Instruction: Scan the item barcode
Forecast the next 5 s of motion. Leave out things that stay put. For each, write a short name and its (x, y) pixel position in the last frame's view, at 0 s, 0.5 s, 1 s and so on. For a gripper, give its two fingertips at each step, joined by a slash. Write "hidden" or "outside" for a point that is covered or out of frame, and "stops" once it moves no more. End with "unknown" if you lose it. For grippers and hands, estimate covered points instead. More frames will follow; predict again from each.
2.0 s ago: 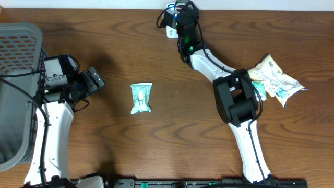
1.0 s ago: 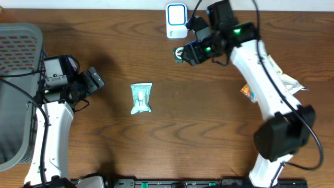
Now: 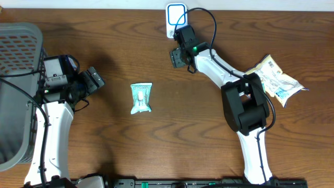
small dark green box with round label: hidden hidden (201, 75) (201, 75) (201, 75) hidden (220, 68) (231, 67) (243, 65) stops
right gripper: (177, 66)/(174, 54) (189, 77)/(185, 65) (214, 79)/(213, 62) (183, 77)/(180, 63) (199, 81)/(198, 67) (206, 75)/(206, 61) (200, 71)/(200, 58) (211, 70)/(213, 57) (213, 67)/(214, 52) (160, 81)/(159, 70) (157, 92)/(155, 83)

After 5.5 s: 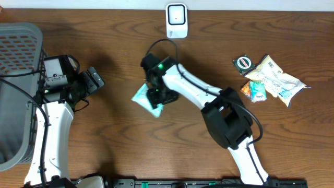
teal wipes packet: (148, 100) (171, 82) (171, 81) (175, 77) (183, 75) (185, 82) (189, 86) (192, 86) (192, 86) (188, 87) (181, 89)
right gripper: (154, 103)/(151, 96) (171, 81)/(169, 74) (181, 83)/(181, 74) (184, 77)/(183, 70) (183, 79)/(185, 73) (184, 84)/(186, 79) (172, 102)/(177, 95) (173, 95)/(174, 85) (191, 81)/(189, 71) (188, 83)/(186, 74) (172, 86)/(169, 76)

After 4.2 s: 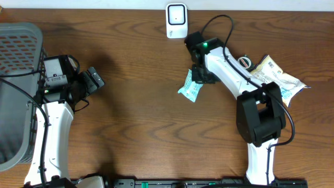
teal wipes packet: (192, 86) (185, 88) (181, 89) (181, 90) (179, 90) (175, 92) (180, 91) (189, 90) (190, 95) (190, 95) (188, 91)
right gripper: (197, 81)/(196, 73) (181, 84)/(179, 75) (177, 84)/(176, 75) (188, 81)/(189, 74) (186, 89)/(185, 85) (183, 91)/(182, 88) (190, 89)/(189, 86) (202, 86)/(201, 83) (206, 90)/(205, 88) (190, 106)/(188, 96) (176, 102)/(175, 92)

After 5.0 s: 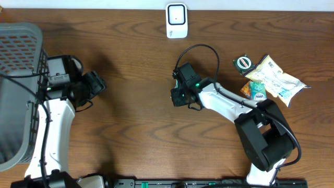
teal wipes packet: (188, 91) (190, 90) (191, 90) (191, 91) (190, 91) (192, 92) (196, 94) stops
left gripper: (103, 88)/(96, 77) (139, 87)/(137, 76) (171, 88)/(174, 76) (180, 93)/(184, 82) (178, 93)/(182, 82) (178, 93)/(181, 83) (180, 95)/(183, 85) (184, 97)/(189, 90) stops
right gripper: (176, 102)/(175, 92) (194, 96)/(193, 90) (208, 92)/(208, 88) (207, 94)/(207, 89) (206, 93)/(206, 88) (208, 92)/(208, 88) (211, 91)/(211, 89) (210, 92)/(210, 89) (210, 93)/(210, 90) (208, 93)/(208, 91) (205, 94)/(204, 91)

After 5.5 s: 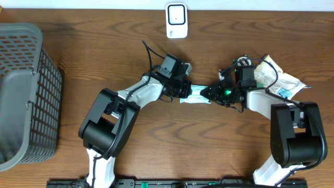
teal wipes packet: (196, 94) (194, 93) (195, 89) (198, 87) (196, 77) hidden hidden (181, 11) (186, 15) (191, 18) (215, 48)
left gripper: (186, 96)/(188, 88) (184, 95)/(187, 87) (142, 79)/(140, 67) (121, 74)/(116, 60) (118, 75)/(113, 61) stops
right gripper: (201, 95)/(200, 92) (198, 95)/(198, 92) (199, 91)/(199, 88) (202, 90)/(202, 87) (199, 79)/(198, 76) (184, 41)/(185, 38) (175, 11)/(178, 10) (180, 14)/(183, 12) (186, 19)/(189, 16) (193, 24)/(195, 21) (217, 48)/(217, 44)

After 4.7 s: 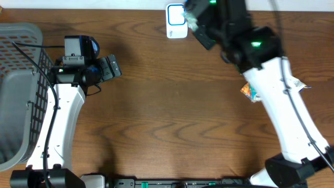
teal wipes packet: (193, 20) (230, 67) (253, 78) (251, 77) stops
left gripper: (118, 75)/(113, 61) (118, 75)/(113, 61) (118, 75)/(113, 61) (118, 75)/(113, 61) (118, 75)/(113, 61) (118, 75)/(113, 61) (118, 75)/(113, 61) (118, 75)/(113, 61) (118, 75)/(113, 61) (118, 75)/(113, 61) (116, 95)/(110, 81)
right gripper: (195, 26)/(197, 22) (232, 62)/(231, 58) (260, 75)/(259, 71) (259, 95)/(257, 84) (258, 115)/(255, 98) (254, 125)/(255, 105) (237, 99)/(263, 88) (226, 107)/(257, 98) (225, 111)/(255, 103) stops

